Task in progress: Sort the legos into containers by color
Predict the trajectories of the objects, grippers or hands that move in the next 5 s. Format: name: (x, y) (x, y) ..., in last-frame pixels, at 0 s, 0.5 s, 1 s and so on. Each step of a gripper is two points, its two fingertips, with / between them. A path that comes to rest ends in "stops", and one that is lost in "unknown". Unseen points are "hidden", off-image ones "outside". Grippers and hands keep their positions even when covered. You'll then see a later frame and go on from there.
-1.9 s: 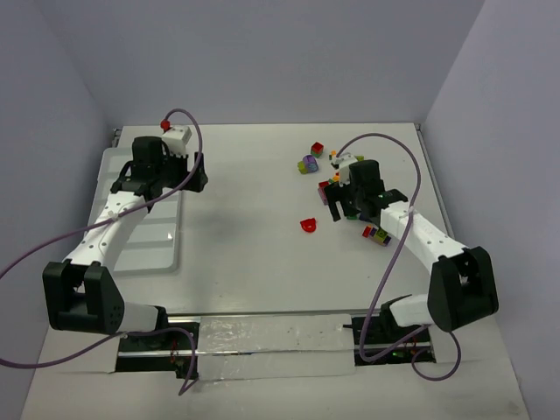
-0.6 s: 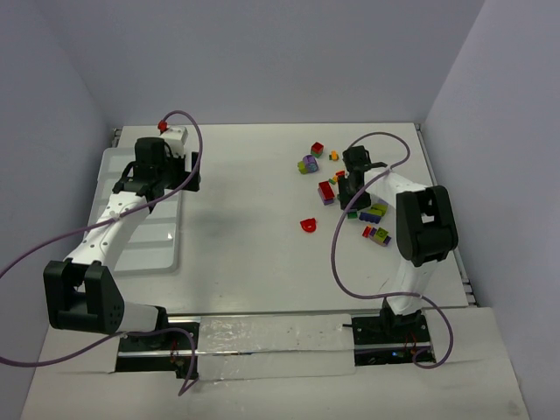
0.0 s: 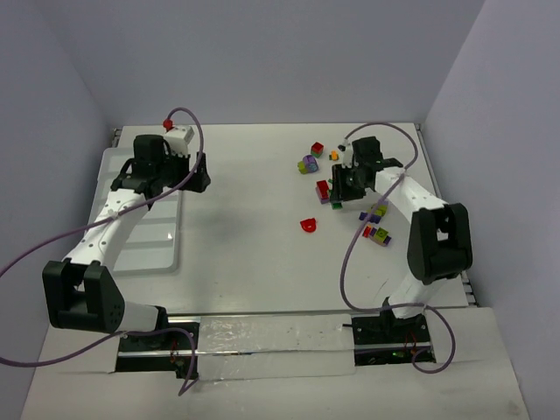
green lego brick: (336, 202) (276, 198) (269, 204) (269, 207) (240, 187) (209, 164) (145, 138) (120, 146) (115, 156) (121, 161) (122, 163)
small lavender lego brick: hidden (279, 193) (273, 198) (271, 199) (278, 189) (286, 178) (290, 175) (290, 177) stops
robot's left gripper: (184, 174)/(210, 180) (237, 177)/(244, 184) (256, 190)/(257, 199) (264, 198)/(265, 202) (261, 206)/(261, 210) (205, 165)/(212, 166) (132, 134)/(140, 131) (112, 142)/(121, 140) (108, 151)/(117, 150) (112, 162)/(121, 161) (99, 145)/(125, 142)
robot's right gripper: (332, 200)/(340, 199) (279, 197)/(282, 193) (270, 205)/(272, 202) (267, 207)/(269, 203) (273, 201)/(274, 197) (285, 184)/(289, 181) (289, 179)/(295, 177) (289, 183)/(294, 181) stops

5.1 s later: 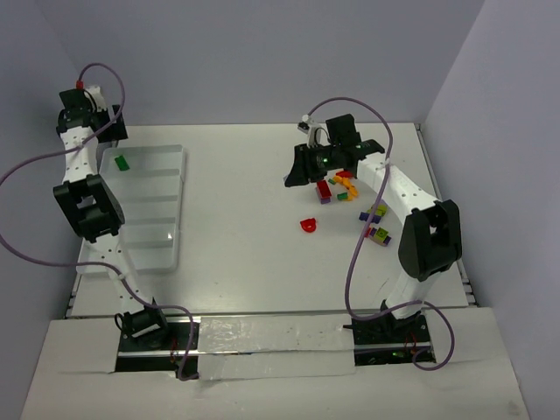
small lavender lego brick: (286, 178) (264, 188) (254, 193) (256, 192) (256, 192) (235, 180) (134, 161) (112, 180) (107, 187) (108, 190) hidden
robot's left gripper: (99, 139)/(125, 135) (200, 144)/(216, 143) (245, 177)/(253, 172) (254, 188)/(259, 184) (259, 192)/(261, 190) (230, 178)/(232, 176) (129, 158)/(135, 158) (109, 180)/(116, 179) (99, 182)/(115, 181) (117, 151)/(137, 152) (169, 152)/(191, 156)
robot's right gripper: (286, 184)/(292, 182) (263, 194)/(269, 188) (253, 200)/(258, 192) (256, 196)/(261, 189) (258, 199)/(263, 192) (252, 200)/(269, 180) (259, 193)/(278, 174) (276, 186)/(296, 171) (287, 187)/(307, 174) (326, 190)/(348, 181) (340, 194)/(358, 188)

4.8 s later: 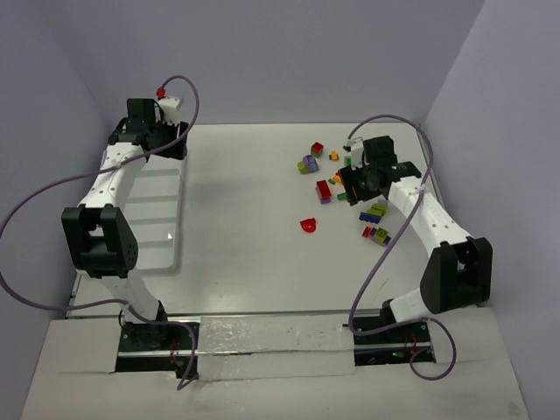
purple lego plate: (324, 195) (324, 195) (325, 195) (320, 194) (302, 190) (271, 185) (257, 184) (255, 186) (238, 188) (166, 192) (128, 189)
red rectangular lego brick: (323, 189) (323, 189) (324, 189) (321, 188) (306, 185) (278, 180) (266, 178) (265, 179) (267, 179) (283, 172) (290, 171)
robot's left gripper: (167, 148)/(186, 152) (171, 159)/(195, 162) (171, 159)/(196, 162) (173, 159)/(196, 163) (207, 175)/(222, 175) (244, 185)/(248, 187) (252, 182)/(251, 185) (261, 185)/(260, 186) (243, 185)/(244, 185) (152, 176)/(160, 175) (116, 181)/(126, 180)
robot's right gripper: (348, 199)/(365, 193) (324, 189)/(343, 184) (317, 190)/(334, 185) (321, 192)/(329, 190) (294, 174)/(300, 172) (264, 175)/(267, 174) (260, 179)/(262, 178) (259, 180)/(261, 180) (263, 176)/(265, 176) (281, 169)/(286, 169) (284, 173)/(289, 172)

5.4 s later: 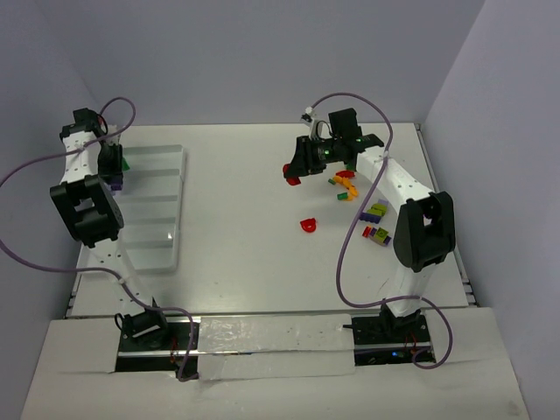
red rectangular lego brick: (291, 174) (292, 174) (286, 174) (276, 170) (267, 166) (261, 163) (260, 162) (258, 164) (213, 179) (135, 202) (110, 211)
robot's left gripper: (111, 183)/(121, 183) (111, 188)/(124, 187) (120, 171)/(137, 169) (222, 163)/(228, 165) (248, 175)/(251, 173) (258, 177)/(260, 174) (261, 172)/(261, 169) (263, 171)/(263, 168) (234, 180)/(237, 179) (129, 213)/(138, 211) (104, 213)/(114, 211)
robot's right gripper: (285, 176)/(290, 175) (285, 176)/(291, 174) (279, 176)/(285, 175) (261, 179)/(264, 179) (256, 163)/(258, 166) (256, 160)/(257, 163) (255, 160)/(256, 163) (255, 160)/(256, 162) (256, 163)/(263, 170) (275, 163)/(292, 162) (279, 171)/(297, 168)

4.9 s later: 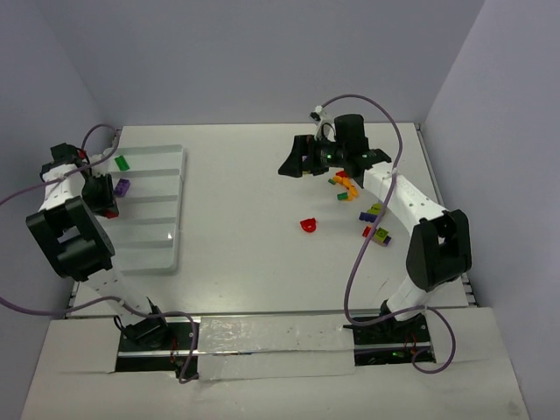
red rounded lego piece: (308, 225) (308, 225) (308, 225) (308, 225) (308, 225) (308, 225) (308, 225) (304, 220) (282, 203) (268, 204) (261, 205)
robot's left gripper: (107, 215)/(117, 212) (102, 215)/(112, 213) (102, 218)/(112, 217) (94, 207)/(111, 205) (147, 160)/(164, 163) (169, 174)/(185, 177) (175, 175)/(190, 177) (194, 187)/(205, 186) (231, 201)/(237, 193) (249, 203)/(253, 195) (258, 206)/(260, 204)
robot's right gripper: (279, 171)/(297, 168) (279, 175)/(297, 172) (279, 175)/(297, 172) (279, 175)/(297, 172) (300, 193)/(320, 184) (302, 229)/(318, 213) (304, 232)/(318, 217) (302, 230)/(312, 220) (267, 210)/(275, 198) (255, 213)/(262, 200) (253, 214)/(261, 201)

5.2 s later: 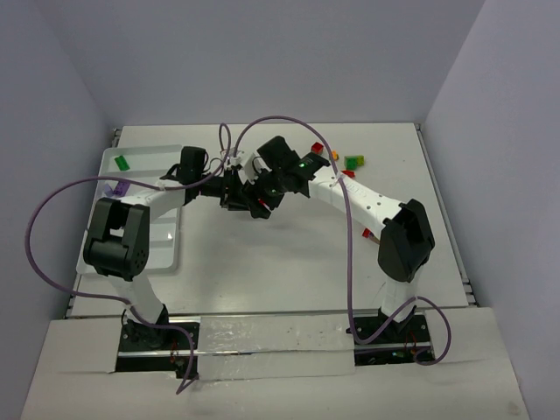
red rounded lego piece: (260, 205) (167, 184) (126, 203) (123, 213) stops
robot's left gripper: (257, 207)/(259, 205) (166, 185)/(169, 183) (123, 202)/(128, 201) (118, 213)/(126, 211) (97, 196)/(115, 192) (119, 154)/(139, 155) (125, 155)/(144, 156) (126, 157)/(145, 158) (128, 161)/(147, 161) stops
robot's right gripper: (253, 215)/(262, 200) (252, 216)/(267, 195) (256, 213)/(270, 192) (262, 208)/(278, 189) (283, 177)/(305, 165) (294, 164)/(317, 155) (299, 168)/(316, 153) (300, 178)/(313, 163) (298, 189)/(312, 176) (302, 169)/(314, 161) (303, 175)/(312, 168)

